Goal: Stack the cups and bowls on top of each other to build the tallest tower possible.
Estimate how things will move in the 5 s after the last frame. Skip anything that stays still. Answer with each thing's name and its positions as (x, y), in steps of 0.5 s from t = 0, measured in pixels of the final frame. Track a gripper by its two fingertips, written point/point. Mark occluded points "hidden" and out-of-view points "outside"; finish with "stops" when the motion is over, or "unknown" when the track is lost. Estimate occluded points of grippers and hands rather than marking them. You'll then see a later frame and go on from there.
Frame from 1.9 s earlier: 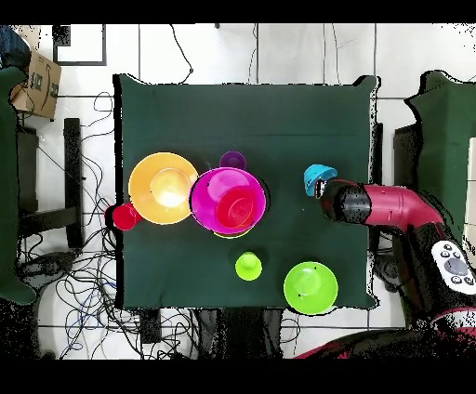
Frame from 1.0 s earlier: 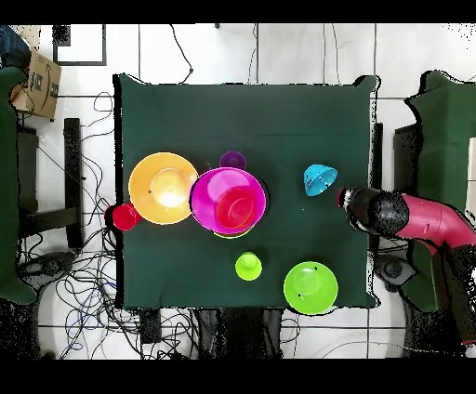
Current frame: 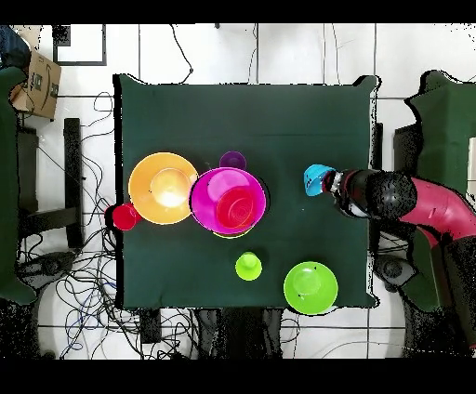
small blue bowl: (320, 180) (320, 180) (320, 180) (320, 180) (320, 180) (320, 180) (312, 181) (323, 170) (340, 173) (357, 189) (353, 199)
gripper: (328, 181)/(342, 184) (313, 181)/(327, 184) (304, 179)/(317, 182) (299, 176)/(312, 179) (296, 178)/(309, 180) (292, 177)/(305, 180) (287, 179)/(297, 181) (305, 169)/(305, 169) (322, 172)/(322, 172) (340, 187)/(340, 187) (332, 196)/(332, 196)

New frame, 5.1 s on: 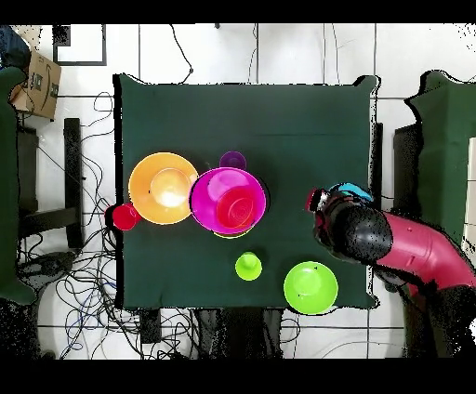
small blue bowl: (351, 201) (313, 192) (268, 192) (248, 200) (248, 207) (247, 211) (237, 215) (227, 208) stops
gripper: (329, 196)/(329, 196) (286, 186)/(286, 186) (241, 188)/(241, 188) (227, 194)/(227, 194) (231, 202)/(231, 202) (231, 205)/(231, 205) (217, 210)/(217, 210) (207, 211)/(221, 216) (213, 212)/(228, 218) stops

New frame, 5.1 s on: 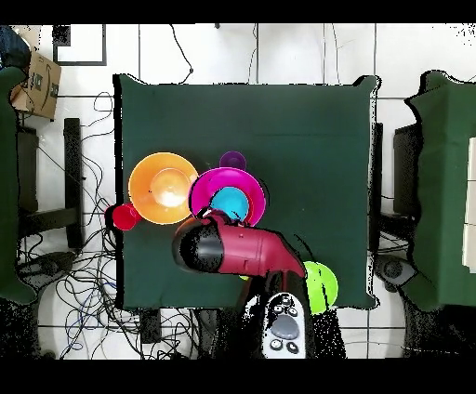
gripper: (219, 212)/(233, 218) (255, 216)/(267, 225) (283, 226)/(296, 236) (289, 235)/(302, 244) (291, 246)/(304, 254) (286, 259)/(298, 266) (286, 264)/(298, 271) (287, 265)/(300, 273) (283, 270)/(295, 277) (275, 285)/(287, 291) (273, 297)/(285, 303)

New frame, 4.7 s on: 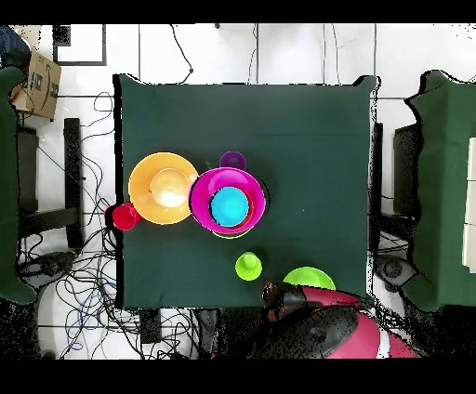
lime green bowl: (309, 293) (308, 295) (307, 298) (307, 303) hidden (323, 307) (335, 295) (329, 269) (320, 252) (309, 245) (299, 238)
gripper: (272, 292)/(285, 298) (274, 300)/(286, 305) (278, 300)/(290, 305) (285, 293)/(297, 299) (300, 297)/(302, 298) (304, 297)/(306, 298) (308, 283)/(309, 283) (305, 257)/(305, 257) (295, 243)/(295, 243) (279, 235)/(279, 235) (269, 229)/(269, 229)

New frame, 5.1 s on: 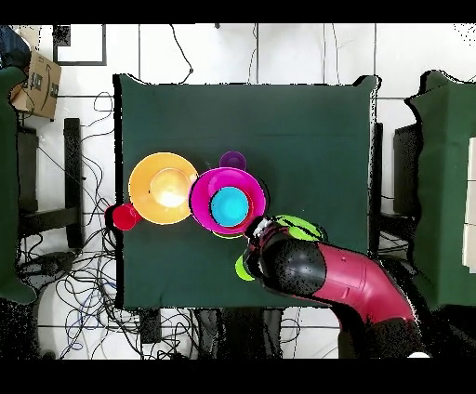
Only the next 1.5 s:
lime green bowl: (297, 237) (285, 231) (261, 227) (254, 226)
gripper: (268, 228)/(268, 228) (255, 222)/(255, 222) (230, 219)/(230, 219) (227, 217)/(227, 217)

